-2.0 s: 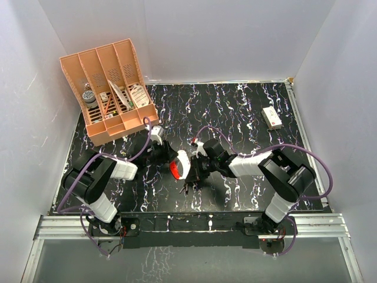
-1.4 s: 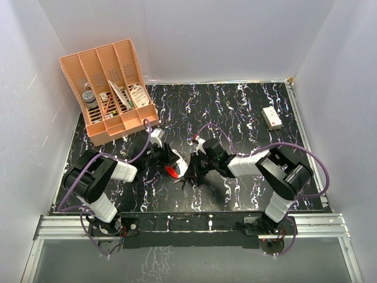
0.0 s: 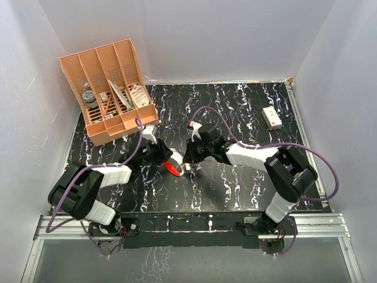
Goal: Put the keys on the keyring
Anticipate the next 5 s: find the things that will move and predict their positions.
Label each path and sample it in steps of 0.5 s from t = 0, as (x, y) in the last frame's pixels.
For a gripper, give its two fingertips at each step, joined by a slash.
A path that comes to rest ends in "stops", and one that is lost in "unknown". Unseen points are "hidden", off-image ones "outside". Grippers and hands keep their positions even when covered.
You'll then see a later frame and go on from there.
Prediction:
metal keyring plate with red handle: (176, 163) (176, 163) (177, 163) (177, 164) (182, 167) (191, 171) (199, 173) stops
small key with black tag: (186, 167) (182, 166) (182, 165) (189, 155) (201, 150) (208, 150) (212, 153) (207, 168) (205, 175) (203, 175) (201, 172)
robot's left gripper: (166, 151)/(172, 151) (166, 153)/(173, 153) (169, 155)/(175, 155) (172, 161)/(177, 161) (182, 169)/(187, 169) (197, 173)/(202, 174) (201, 167)/(207, 169) (182, 140)/(191, 141) (181, 146)/(190, 147) (181, 148)/(188, 149) (181, 150)/(188, 151)
robot's right gripper: (183, 161)/(183, 161) (182, 160)/(182, 160) (183, 160)/(184, 160) (188, 150)/(188, 149) (201, 146)/(201, 146) (208, 145)/(208, 145) (213, 148)/(214, 148) (207, 164)/(207, 164) (204, 171)/(205, 170) (203, 167)/(203, 167) (200, 162)/(200, 161)

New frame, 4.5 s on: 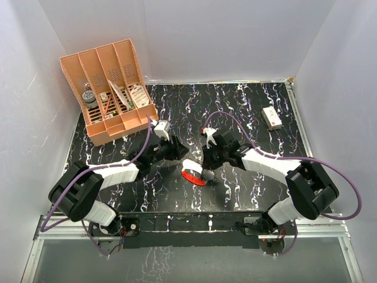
small key with black tag: (203, 175) (201, 172) (198, 169) (196, 163) (194, 156) (194, 156) (196, 159) (195, 159) stops
robot's left gripper: (181, 148)/(189, 149) (181, 150)/(188, 151) (180, 151)/(188, 152) (179, 150)/(187, 150) (179, 151)/(187, 152) (181, 152)/(188, 153) (182, 154)/(189, 155) stops
robot's right gripper: (202, 167)/(203, 167) (200, 161)/(200, 161) (199, 160)/(200, 160) (197, 155)/(198, 155) (192, 147)/(193, 147) (196, 152)/(197, 152) (199, 156)/(199, 156) (197, 157)/(198, 157) stops

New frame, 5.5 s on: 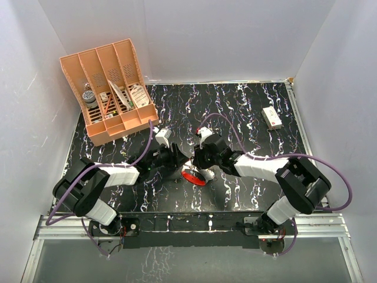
small key with black tag: (191, 162) (192, 165) (191, 160) (190, 154) (189, 149) (191, 147) (193, 146) (191, 147) (190, 147) stops
robot's left gripper: (181, 158)/(189, 158) (181, 157)/(188, 158) (180, 158)/(188, 159) (179, 158)/(187, 158) (179, 156)/(187, 157) (184, 150)/(191, 152) (188, 145)/(192, 148) (193, 144)/(193, 145) (192, 143)/(192, 143) stops
robot's right gripper: (193, 163)/(196, 162) (193, 161)/(195, 160) (191, 163)/(195, 162) (191, 159)/(192, 159) (192, 150)/(193, 150) (194, 148)/(194, 148) (195, 147)/(196, 147) (192, 149)/(193, 149) (191, 149)/(198, 145) (193, 150)/(199, 147) (194, 152)/(198, 151)

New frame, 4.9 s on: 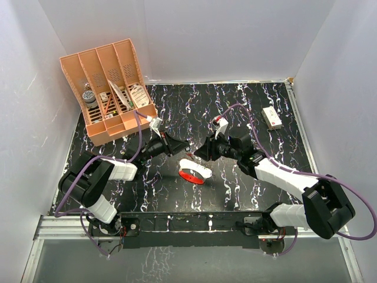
small key with black tag: (188, 150) (189, 143) (190, 144) (190, 144) (191, 144) (192, 145) (192, 145) (194, 146) (197, 155) (198, 177) (200, 184)
robot's left gripper: (189, 143)/(189, 143) (190, 138)/(190, 138) (191, 138)/(192, 138) (191, 141)/(191, 141) (193, 139)/(194, 139) (194, 140)/(194, 140) (193, 140)/(194, 139) (188, 142)/(196, 140) (184, 147)/(193, 145) (181, 153)/(190, 151) (180, 155)/(189, 153)
robot's right gripper: (194, 152)/(198, 150) (192, 154)/(196, 151) (190, 151)/(195, 148) (191, 150)/(195, 147) (191, 150)/(195, 148) (192, 149)/(195, 147) (193, 148)/(194, 147) (195, 145)/(196, 144) (199, 148)/(199, 148) (198, 175)/(199, 175) (201, 180)/(202, 180)

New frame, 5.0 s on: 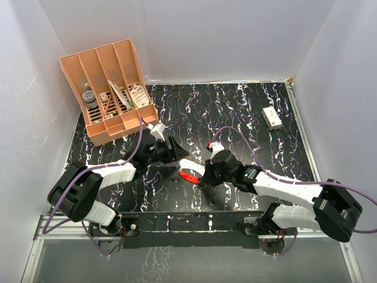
small key with black tag: (200, 185) (201, 179) (201, 176) (198, 173) (198, 172) (199, 165) (200, 153) (204, 156) (200, 171) (196, 173) (191, 169)
robot's left gripper: (180, 155)/(189, 153) (180, 155)/(189, 153) (181, 156)/(189, 154) (181, 157)/(189, 155) (181, 159)/(189, 157) (183, 165)/(190, 162) (191, 173)/(199, 171) (193, 165)/(201, 163) (184, 153)/(193, 151) (183, 158)/(192, 156) (182, 163)/(191, 160)
robot's right gripper: (202, 180)/(202, 180) (202, 177)/(202, 177) (202, 173)/(203, 173) (198, 168)/(199, 168) (197, 166)/(197, 166) (199, 159)/(200, 159) (202, 150)/(203, 150) (206, 150)/(207, 150) (201, 170)/(202, 170) (198, 174)/(198, 174) (193, 168)/(194, 168)

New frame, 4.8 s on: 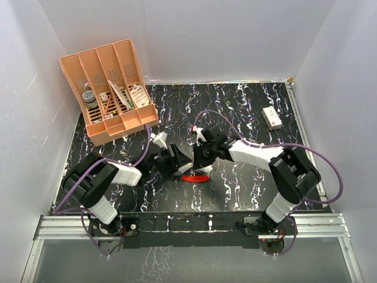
small key with black tag: (192, 170) (190, 168) (211, 138) (211, 146) (210, 148) (210, 149) (210, 150) (210, 154) (211, 159) stops
robot's left gripper: (183, 162)/(191, 160) (183, 163)/(191, 160) (179, 156)/(189, 155) (180, 156)/(191, 157) (187, 158)/(194, 160) (184, 160)/(191, 161) (181, 163)/(189, 164) (178, 164)/(188, 166) (186, 162)/(193, 163) (185, 164)/(191, 166) (184, 165)/(190, 166)
robot's right gripper: (193, 168)/(194, 168) (194, 163)/(195, 163) (209, 136)/(209, 136) (211, 143)/(212, 143) (212, 144)/(213, 144) (212, 145)/(212, 145) (212, 146)/(212, 145) (211, 150)/(212, 149) (213, 155)/(213, 155) stops

